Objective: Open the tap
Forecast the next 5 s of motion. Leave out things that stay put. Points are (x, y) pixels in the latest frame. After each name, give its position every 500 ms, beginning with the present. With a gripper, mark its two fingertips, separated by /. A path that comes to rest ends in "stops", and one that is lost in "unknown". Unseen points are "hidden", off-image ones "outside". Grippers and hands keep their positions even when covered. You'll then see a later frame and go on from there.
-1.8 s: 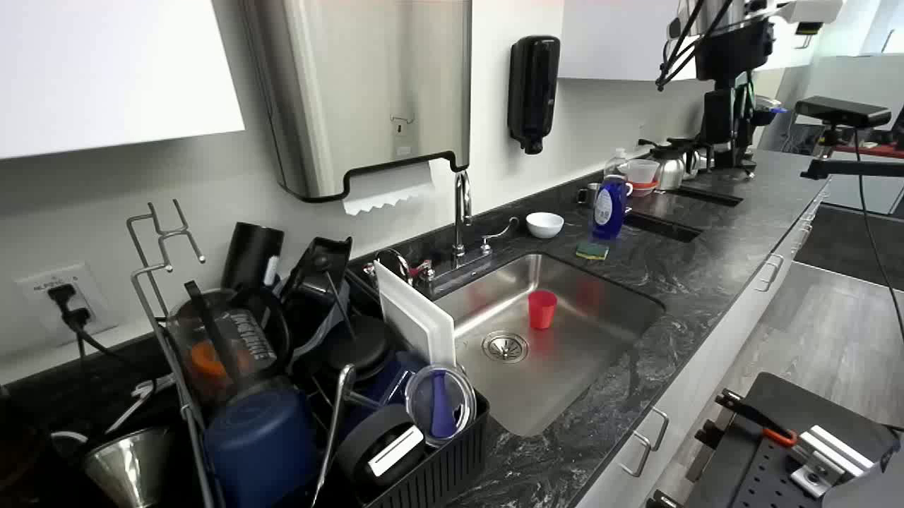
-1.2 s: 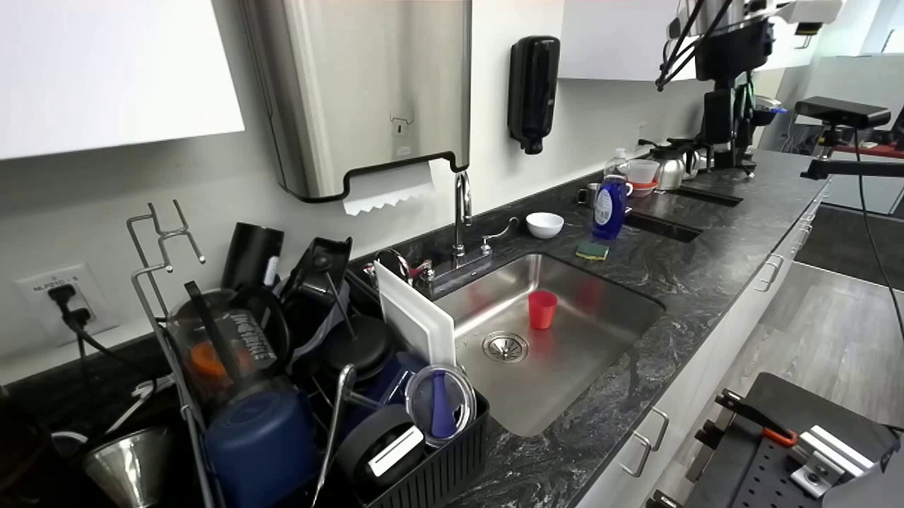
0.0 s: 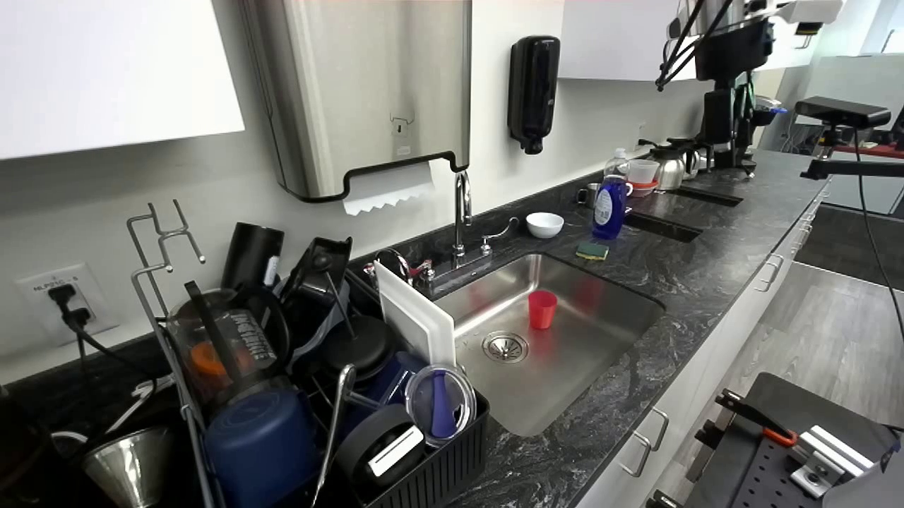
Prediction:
gripper: (737, 146)/(725, 166) (737, 146)/(725, 166) (737, 146)/(725, 166) (737, 146)/(725, 166) (737, 146)/(724, 166) (703, 153)/(689, 172) (669, 162)/(660, 180) (642, 172)/(637, 189) (610, 169)/(605, 187) stops

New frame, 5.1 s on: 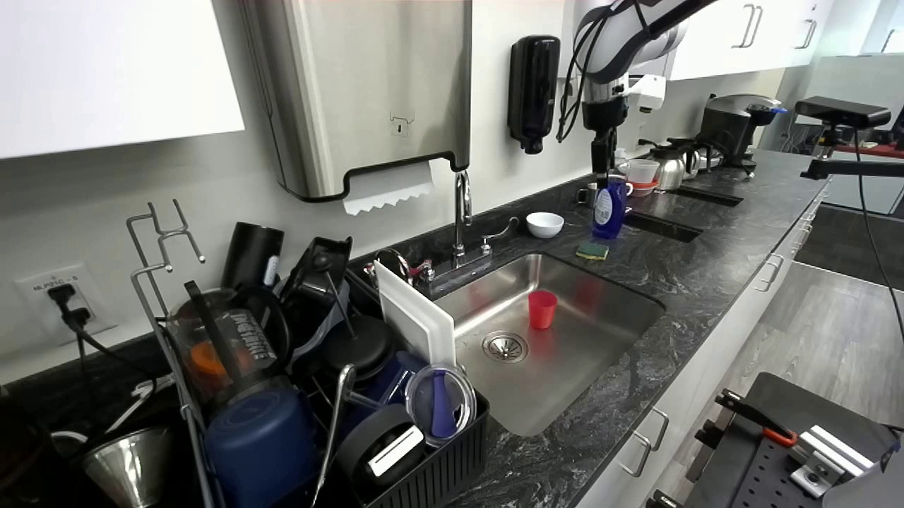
gripper: (608, 168)/(604, 186) (604, 165)/(603, 182) (574, 175)/(577, 191) (561, 187)/(565, 202) (547, 194)/(553, 211) (533, 202)/(540, 220) stops

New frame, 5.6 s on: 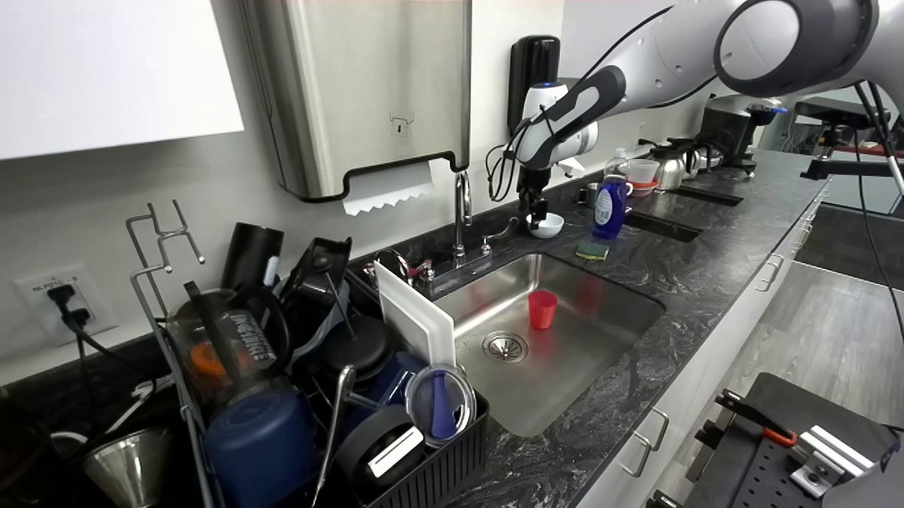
gripper: (522, 210)/(534, 228) (512, 209)/(523, 229) (506, 209)/(518, 229) (510, 214)/(522, 234) (512, 222)/(525, 240) (513, 220)/(527, 236) (513, 221)/(527, 237) (513, 224)/(527, 240) (513, 225)/(527, 241) (512, 234)/(527, 250) (512, 235)/(527, 251)

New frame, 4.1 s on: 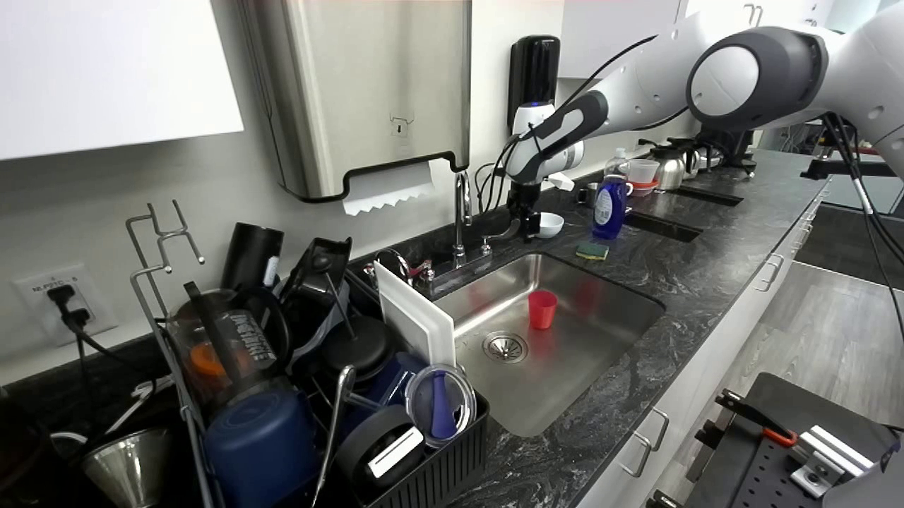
gripper: (513, 226)/(527, 242) (512, 235)/(527, 251) (513, 235)/(527, 252) (514, 236)/(529, 252) (514, 237)/(528, 253) (513, 237)/(527, 253) (514, 237)/(528, 254) (525, 231)/(533, 248) (527, 219)/(528, 236) (543, 217)/(541, 234) (567, 225)/(560, 240)

